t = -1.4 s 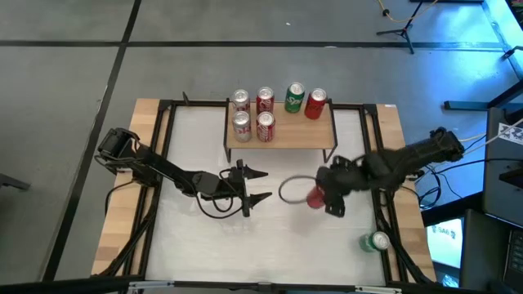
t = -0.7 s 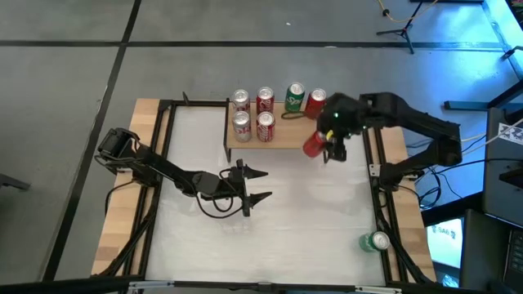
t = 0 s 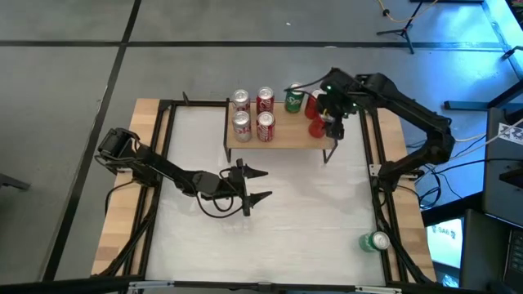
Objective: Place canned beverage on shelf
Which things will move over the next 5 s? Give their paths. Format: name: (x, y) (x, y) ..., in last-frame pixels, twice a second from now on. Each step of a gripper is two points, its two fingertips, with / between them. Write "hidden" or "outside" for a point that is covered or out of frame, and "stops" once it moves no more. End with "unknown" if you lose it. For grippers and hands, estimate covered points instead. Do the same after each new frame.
robot's right gripper: (322, 128)/(324, 112) (324, 130)/(325, 114) (323, 131)/(324, 115) (323, 131)/(324, 115) (323, 131)/(324, 115) (323, 131)/(324, 115) (323, 133)/(324, 112) (323, 133)/(324, 113) (323, 128)/(325, 106) (333, 128)/(336, 107) (338, 178)/(333, 155)

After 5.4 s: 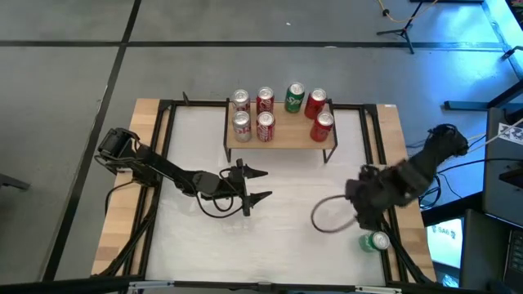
green soda can: (374, 242) (374, 242) (374, 242) (374, 242) (374, 242) (374, 242) (373, 242) (363, 238) (342, 227) (309, 210) (312, 202)
robot's right gripper: (354, 216)/(354, 191) (371, 234)/(383, 215) (374, 249)/(388, 233) (370, 245)/(385, 231) (369, 248)/(384, 233) (370, 249)/(385, 235) (368, 250)/(383, 236) (365, 247)/(374, 235) (343, 234)/(344, 217) (315, 216)/(309, 199) (319, 206)/(311, 191)

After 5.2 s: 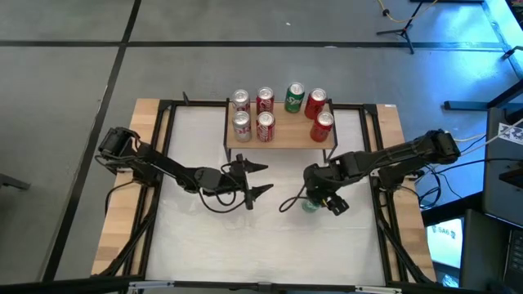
robot's right gripper: (320, 206)/(311, 191) (321, 205)/(311, 191) (320, 205)/(310, 191) (320, 205)/(310, 191) (320, 205)/(310, 191) (321, 207)/(308, 189) (325, 206)/(314, 186) (334, 203)/(330, 182) (324, 205)/(323, 183) (317, 206)/(316, 185) (312, 209)/(312, 188)

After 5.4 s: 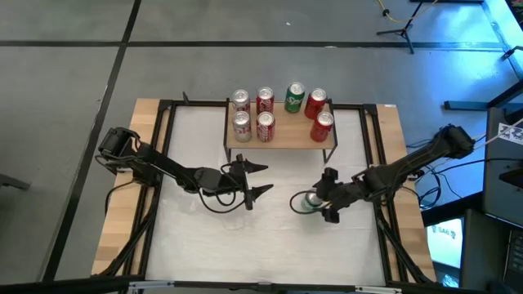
green soda can: (312, 200) (309, 200) (304, 190) (302, 161) (300, 132) (297, 124) stops
robot's right gripper: (312, 209)/(312, 188) (310, 207)/(311, 191) (303, 201)/(303, 185) (303, 165)/(304, 147) (299, 136)/(300, 119) (297, 128)/(298, 113) stops

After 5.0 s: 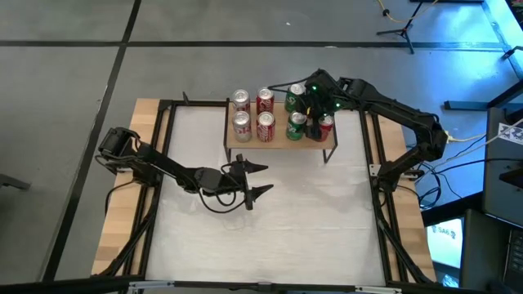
robot's left gripper: (269, 168)/(273, 185) (269, 168)/(273, 185) (269, 168)/(273, 185) (269, 168)/(273, 185) (259, 156)/(265, 175) (226, 140)/(229, 151) (209, 144)/(210, 148) stops
robot's right gripper: (296, 132)/(297, 114) (297, 130)/(298, 110) (298, 130)/(300, 110) (303, 123)/(304, 102) (322, 114)/(324, 91) (349, 110)/(349, 102) (344, 130)/(344, 128) (343, 149)/(343, 149) (339, 151)/(339, 151) (336, 153)/(336, 153) (333, 150)/(333, 150)

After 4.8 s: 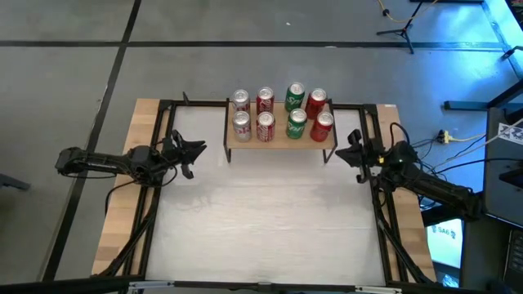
robot's left gripper: (206, 143)/(207, 146) (206, 143)/(207, 146) (206, 143)/(207, 146) (206, 142)/(207, 146) (207, 145)/(209, 148) (209, 150)/(210, 154) stops
robot's right gripper: (336, 152)/(336, 152) (326, 156)/(326, 156) (328, 160)/(328, 160) (332, 160)/(332, 160) (328, 158)/(328, 158) stops

